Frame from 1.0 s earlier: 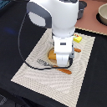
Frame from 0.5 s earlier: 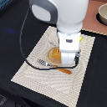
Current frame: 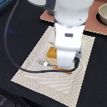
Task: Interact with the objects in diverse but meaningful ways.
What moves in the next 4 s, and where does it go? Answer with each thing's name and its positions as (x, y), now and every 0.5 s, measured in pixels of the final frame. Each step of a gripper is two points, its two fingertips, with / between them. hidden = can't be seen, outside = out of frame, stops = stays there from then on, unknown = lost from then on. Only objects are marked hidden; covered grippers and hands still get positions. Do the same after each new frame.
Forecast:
orange bread loaf with white stripes: (58, 53) hidden hidden hidden hidden hidden hidden (34, 80) (34, 80)
gripper: (64, 55)/(64, 50) (49, 67)/(50, 61) (34, 81)/(37, 75) (34, 85)/(36, 79) (35, 83)/(38, 78) (38, 84)/(41, 78) (46, 76)/(49, 69) (63, 58)/(64, 51) (80, 38)/(80, 32)

